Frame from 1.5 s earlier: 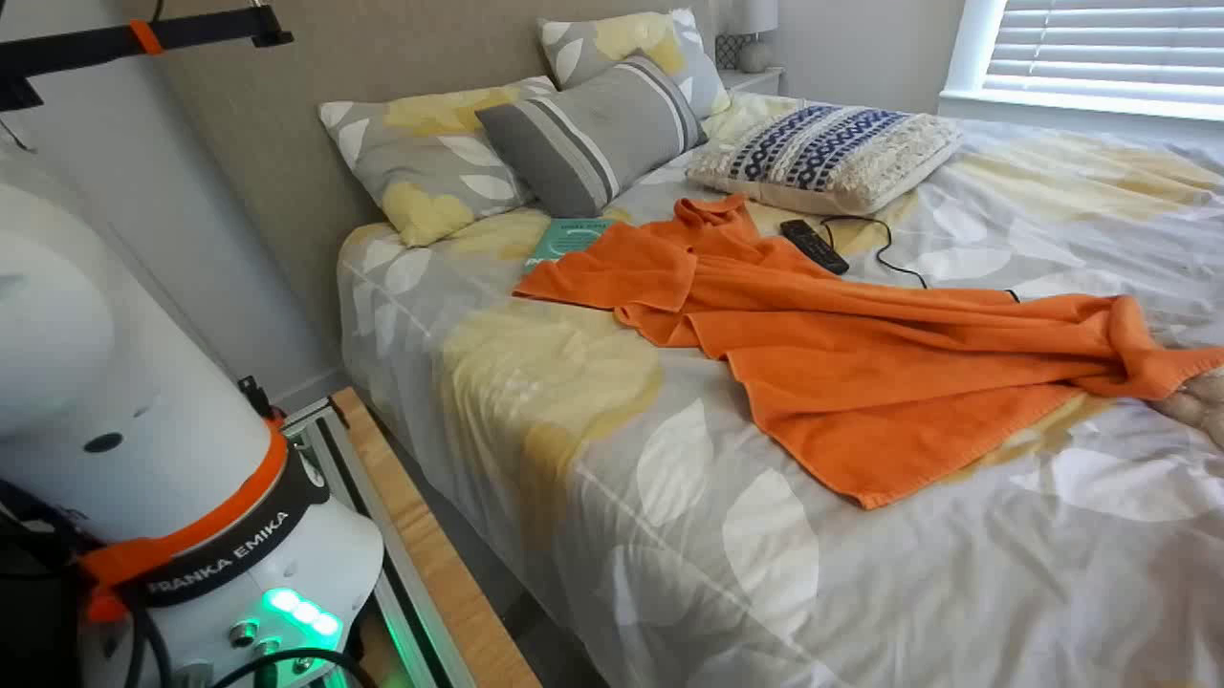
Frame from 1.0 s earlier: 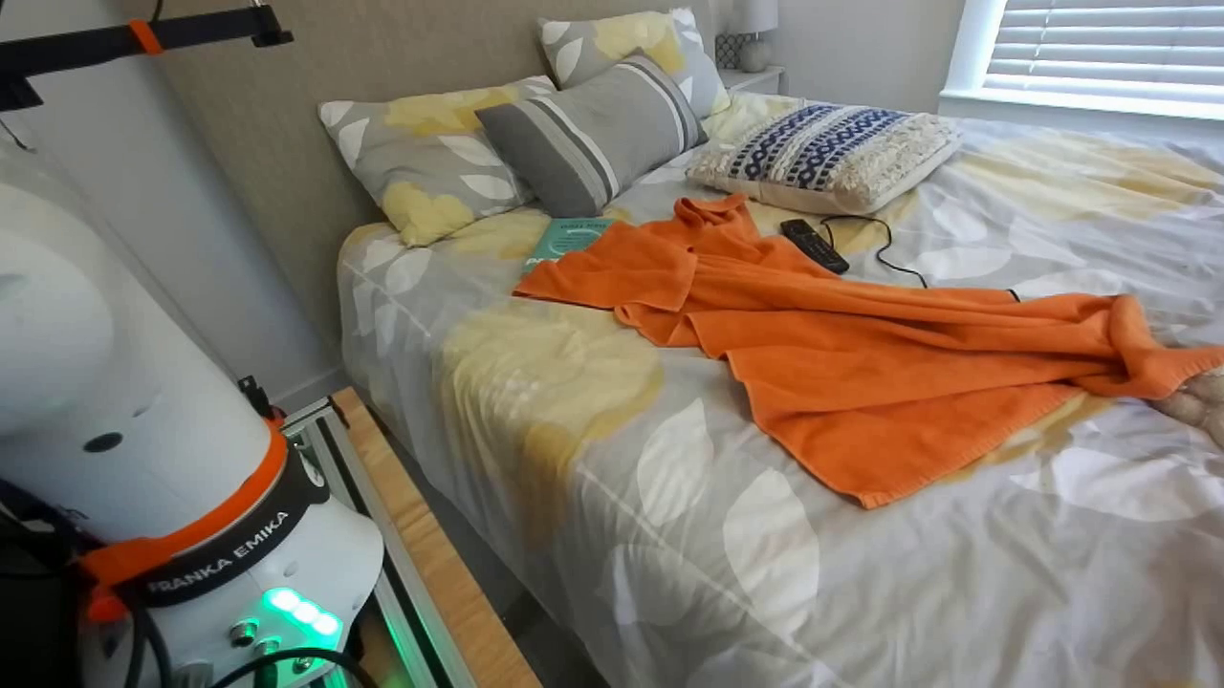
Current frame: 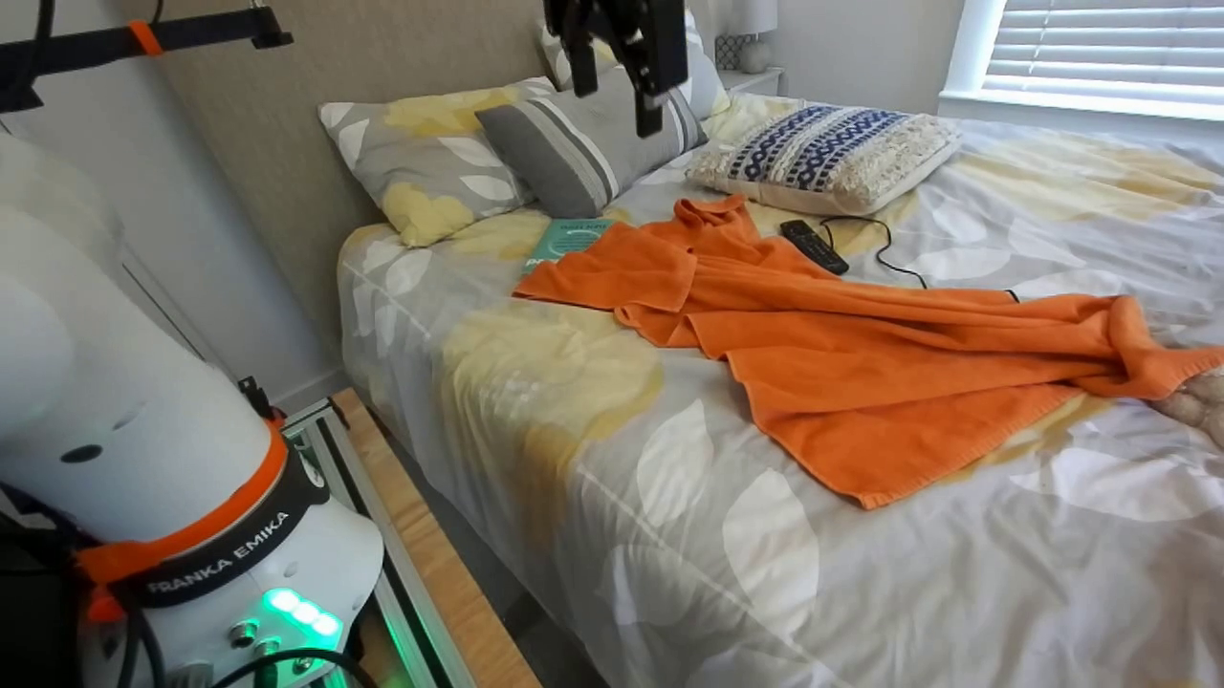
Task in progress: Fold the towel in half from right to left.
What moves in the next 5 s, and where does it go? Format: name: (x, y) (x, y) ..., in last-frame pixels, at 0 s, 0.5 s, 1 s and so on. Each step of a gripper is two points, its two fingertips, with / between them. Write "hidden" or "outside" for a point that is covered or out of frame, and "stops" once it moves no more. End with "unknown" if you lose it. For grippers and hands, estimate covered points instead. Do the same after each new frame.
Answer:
gripper: (649, 131)/(590, 96) (726, 242)/(653, 199) (726, 240)/(653, 198) (800, 307)/(725, 256) (889, 417)/(808, 356) (928, 491)/(850, 426) (931, 488)/(853, 425) (929, 491)/(856, 429) (924, 512)/(858, 448) (920, 509)/(860, 444) (900, 482)/(863, 439)

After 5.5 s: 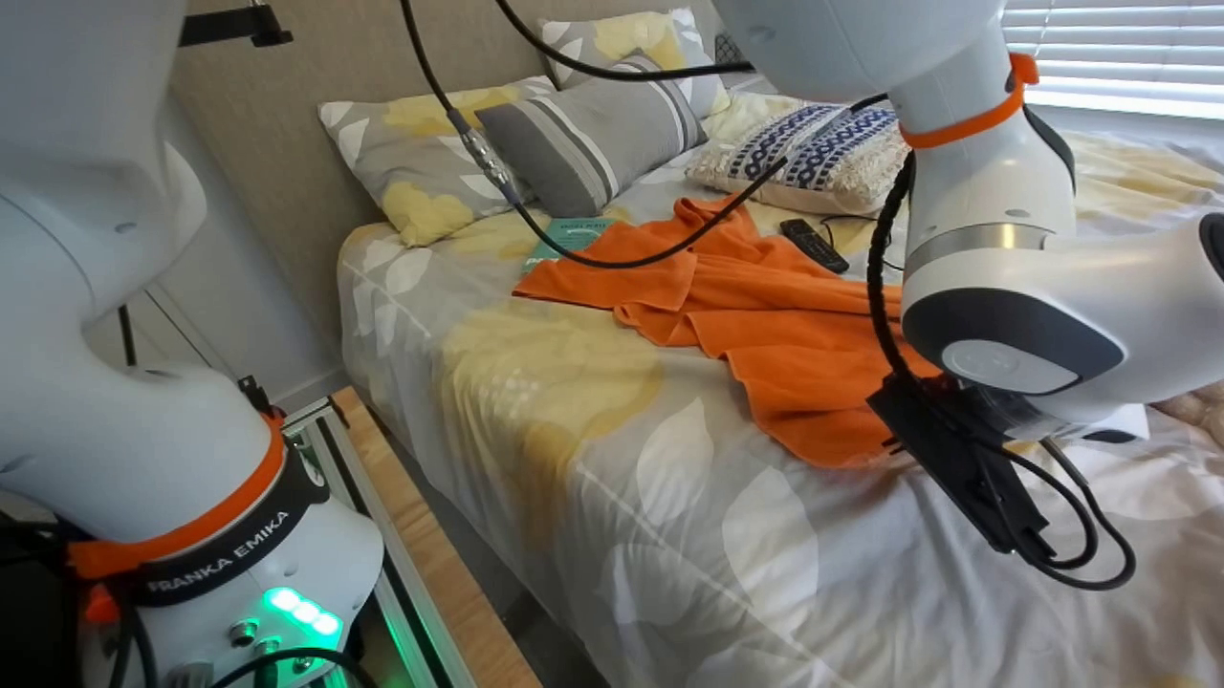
orange towel: (851, 336) (847, 318) (840, 298) (808, 271) (799, 266) (779, 264) (741, 258) (709, 252) (698, 251) (696, 252) (683, 259)
gripper: (891, 452)/(888, 449) (906, 392)/(903, 391) (846, 231)/(844, 231) (726, 128)/(725, 127) (724, 125)/(723, 124) (709, 125)/(707, 125) (621, 118)/(619, 118) (586, 122)/(585, 121) (580, 112)/(579, 112) (579, 117)/(578, 116) (535, 153)/(534, 153)

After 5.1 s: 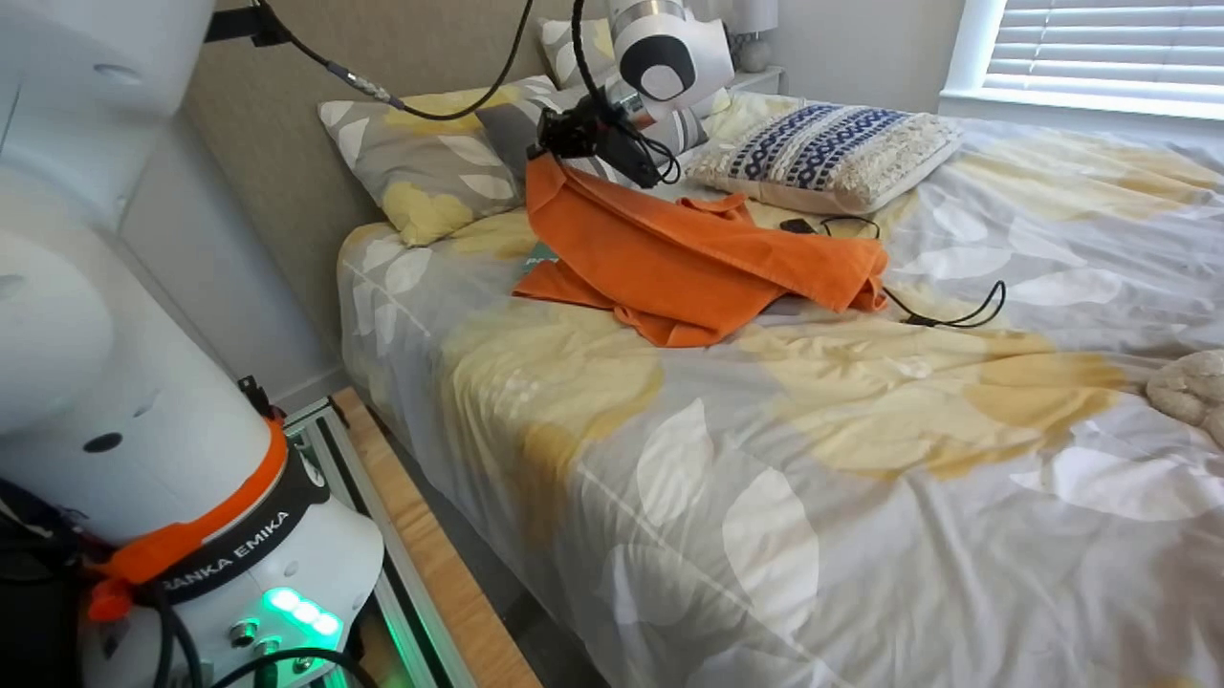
gripper: (531, 158)/(531, 158) (532, 190)/(523, 184) (553, 205)/(525, 180) (549, 231)/(513, 197) (576, 246)/(533, 217) (662, 188)/(607, 174) (734, 143)/(673, 138) (732, 144)/(671, 139) (741, 162)/(681, 149) (830, 232)/(771, 205) (860, 262)/(802, 230)

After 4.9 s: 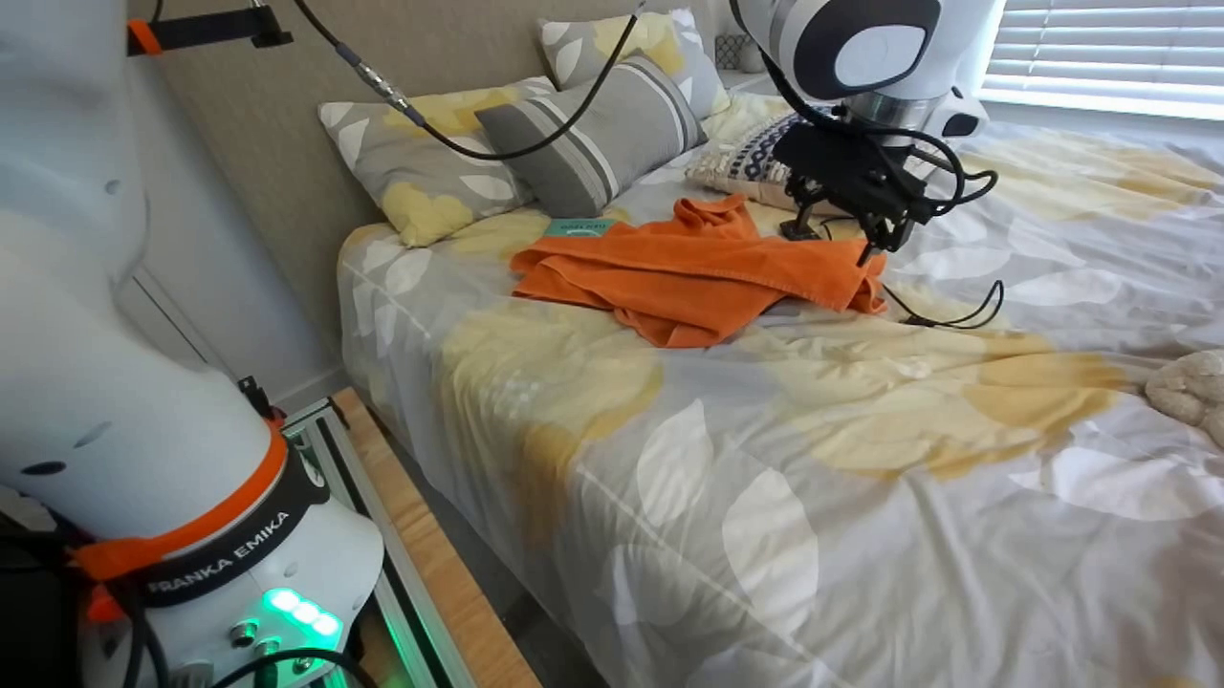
orange towel: (685, 273) (685, 273) (685, 273) (685, 273) (685, 273) (686, 273) (689, 271) (692, 270) (695, 264) (699, 259) (700, 254)
gripper: (861, 263)/(803, 231) (858, 260)/(801, 227) (854, 289)/(806, 246) (851, 312)/(812, 266) (847, 313)/(810, 269) (836, 310)/(812, 281) (822, 286)/(819, 281) (834, 242)/(832, 239) (805, 184)/(802, 182) (779, 147)/(775, 146) (777, 148)/(774, 146)

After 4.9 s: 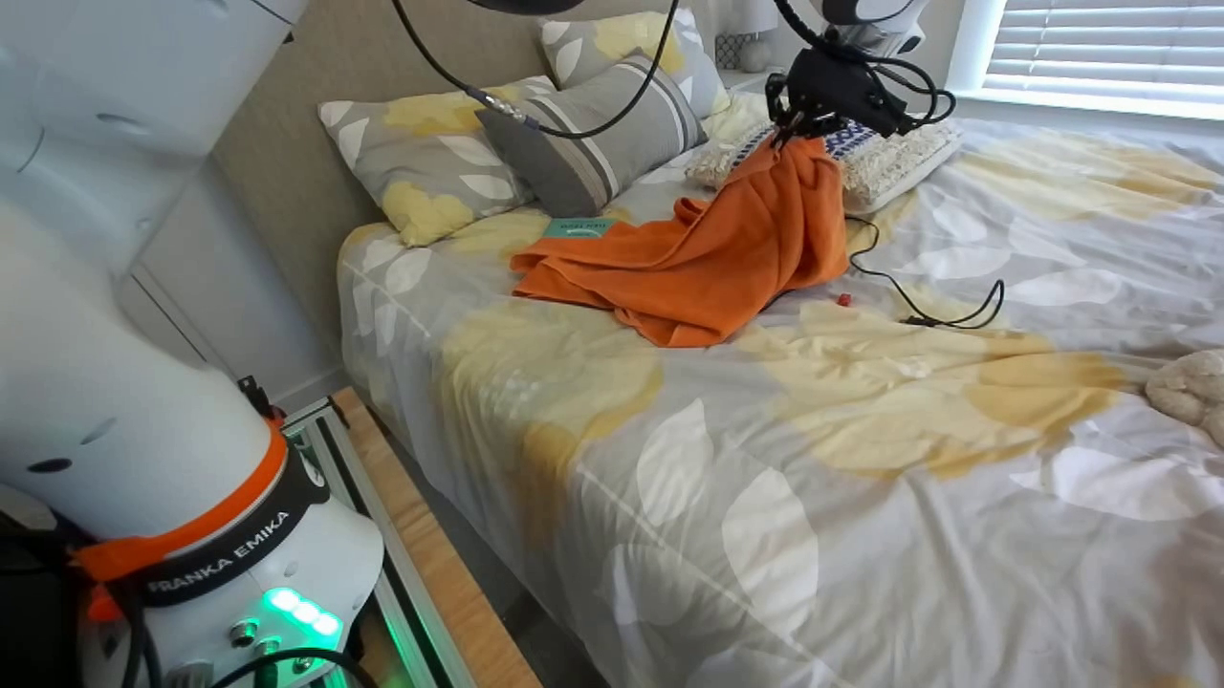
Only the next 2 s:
orange towel: (702, 254) (690, 255) (678, 257) (667, 258) (667, 262)
gripper: (778, 150)/(775, 148) (741, 103)/(738, 102) (702, 120)/(699, 119) (705, 146)/(692, 141) (740, 157)/(701, 143)

